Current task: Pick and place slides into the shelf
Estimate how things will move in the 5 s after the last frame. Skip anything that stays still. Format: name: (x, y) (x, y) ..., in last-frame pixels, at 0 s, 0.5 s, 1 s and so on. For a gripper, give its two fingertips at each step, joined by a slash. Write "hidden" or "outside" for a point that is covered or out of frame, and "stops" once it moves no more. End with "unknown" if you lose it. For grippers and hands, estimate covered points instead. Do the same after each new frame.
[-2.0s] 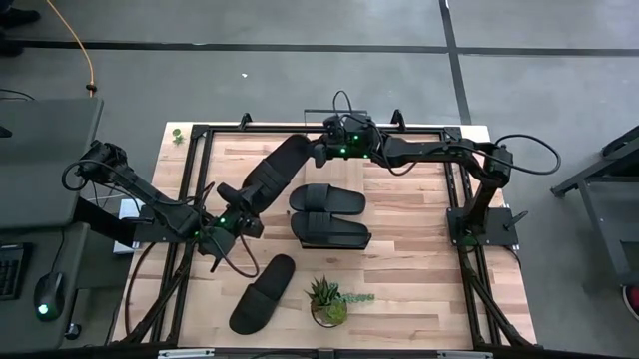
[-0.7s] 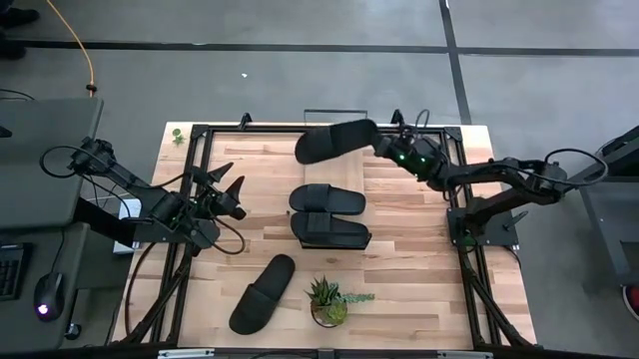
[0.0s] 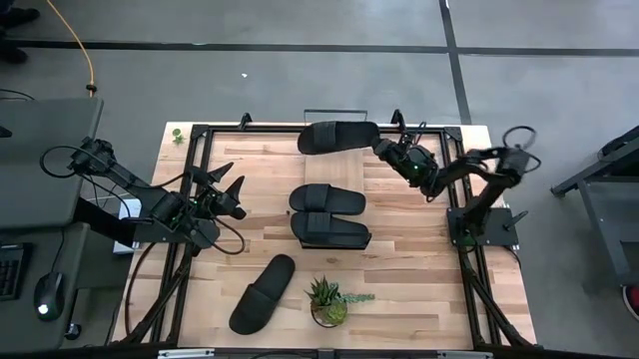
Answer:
robot's left gripper: (234, 163)/(244, 174) (234, 164)/(244, 174) (235, 164)/(244, 175) (235, 164)/(245, 176) (236, 165)/(245, 176) (237, 166)/(246, 177) (238, 166)/(247, 178) (243, 172)/(251, 185) (265, 208)/(265, 223) (265, 230)/(263, 246) (264, 264)/(261, 279)
robot's right gripper: (367, 133)/(367, 134) (364, 134)/(364, 134) (355, 133)/(356, 134) (358, 135)/(359, 136) (357, 136)/(362, 138) (354, 137)/(361, 138) (370, 142)/(377, 143) (380, 152)/(383, 150) (385, 156)/(384, 150) stops

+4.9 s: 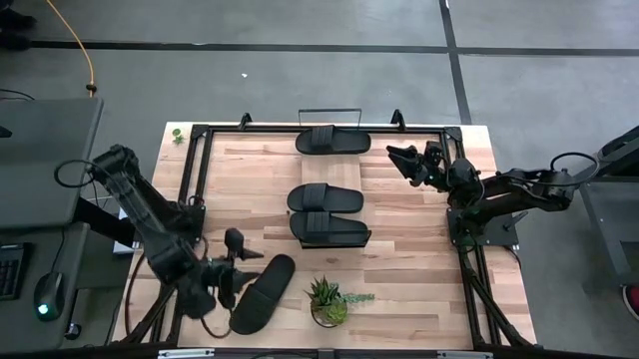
black slide sandal: (262, 295) (262, 295) (262, 295) (262, 295) (262, 295) (263, 291) (265, 287) (267, 282) (268, 283) (269, 278) (268, 276)
robot's left gripper: (264, 256)/(262, 272) (263, 294)/(260, 310) (264, 315)/(261, 331) (261, 320)/(257, 337) (256, 316)/(252, 328) (258, 313)/(255, 323) (259, 305)/(256, 318) (259, 296)/(257, 307) (260, 291)/(258, 302) (261, 287)/(260, 296) (263, 285)/(263, 290)
robot's right gripper: (388, 154)/(386, 148) (384, 168)/(380, 160) (383, 173)/(378, 165) stops

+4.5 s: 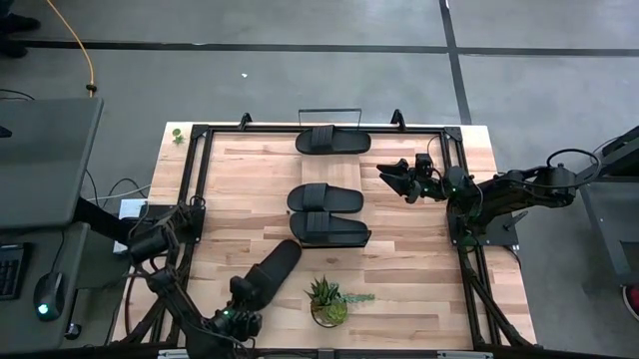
black slide sandal: (269, 278) (268, 276) (268, 273) (263, 270) (261, 269) (261, 270) (262, 273) (263, 273) (265, 266) (275, 247) (286, 225)
robot's left gripper: (261, 287)/(260, 296) (263, 285)/(263, 290) (261, 287)/(261, 287) (251, 279)/(251, 280) (251, 280)/(251, 280) (252, 278)/(252, 278) (254, 276)/(254, 276) (252, 270)/(252, 270) (247, 268)/(247, 268) (248, 252)/(248, 252) (263, 219)/(263, 219)
robot's right gripper: (379, 175)/(376, 167) (379, 175)/(376, 167) (379, 175)/(376, 167) (379, 175)/(376, 167) (379, 175)/(376, 168) (369, 185)/(365, 177) (366, 188)/(363, 180) (365, 186)/(362, 178) (366, 184)/(363, 175) (362, 196)/(356, 180) (354, 203)/(350, 183)

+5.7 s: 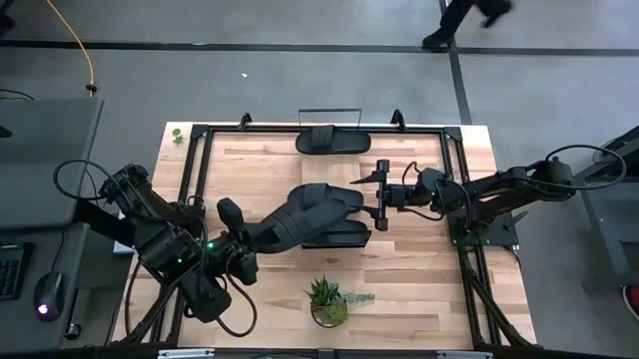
black slide sandal: (300, 223) (310, 218) (315, 222) (315, 220) (315, 216) (315, 203) (318, 177) (321, 172) (327, 165) (333, 162) (336, 162)
robot's left gripper: (275, 224)/(275, 224) (282, 222)/(282, 222) (291, 225)/(291, 225) (292, 226)/(292, 226) (292, 223)/(292, 228) (278, 207)/(281, 222) (263, 211)/(269, 227) (257, 222)/(265, 237) stops
robot's right gripper: (349, 205)/(349, 185) (348, 214)/(347, 193) (342, 221)/(340, 200) (341, 215)/(340, 205) (341, 212)/(340, 208) (340, 198)/(340, 195) (345, 189)/(345, 185) (348, 184)/(348, 180) (353, 171)/(353, 168) stops

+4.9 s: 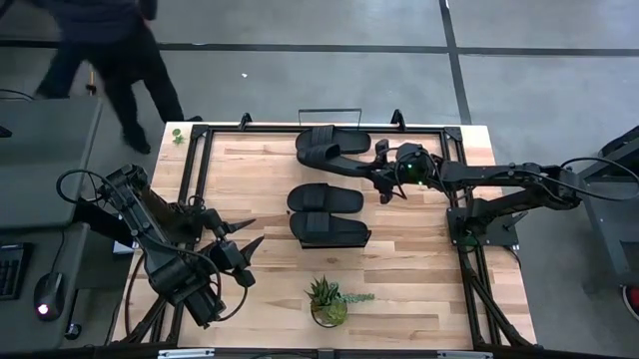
robot's left gripper: (256, 220)/(264, 235) (256, 220)/(264, 235) (256, 220)/(264, 235) (256, 220)/(264, 235) (257, 221)/(265, 235) (257, 221)/(265, 236) (257, 221)/(265, 236) (257, 221)/(265, 236) (257, 221)/(265, 236) (256, 221)/(264, 236) (247, 208)/(255, 222)
robot's right gripper: (357, 172)/(357, 170) (357, 175)/(356, 173) (357, 168)/(356, 166) (354, 162)/(353, 160) (358, 159)/(358, 157) (361, 163)/(360, 154) (364, 170)/(362, 156) (370, 179)/(368, 164) (368, 182)/(365, 167) (363, 173)/(361, 158) (374, 174)/(371, 158)

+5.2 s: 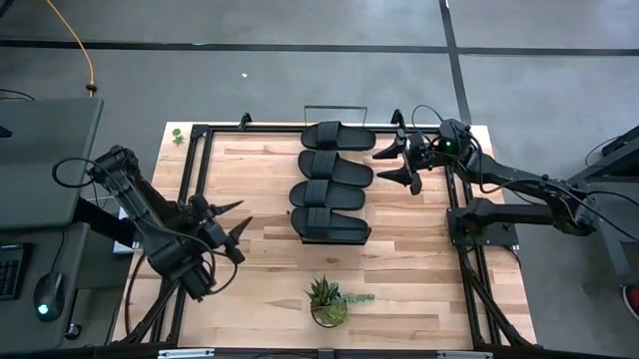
robot's left gripper: (244, 202)/(252, 216) (245, 201)/(254, 214) (240, 194)/(250, 207) (234, 186)/(244, 199) (234, 185)/(244, 198) (241, 178)/(252, 189) (281, 193)/(287, 207) (301, 202)/(301, 217) (301, 187)/(302, 202) (299, 179)/(302, 194) (298, 178)/(301, 192)
robot's right gripper: (377, 174)/(372, 158) (376, 178)/(373, 167) (376, 181)/(371, 168) (375, 182)/(369, 167) (363, 184)/(357, 169) (362, 182)/(356, 167) (362, 183)/(356, 169) (366, 189)/(358, 175) (361, 194)/(353, 178) (344, 189)/(343, 172) (340, 201)/(339, 183)

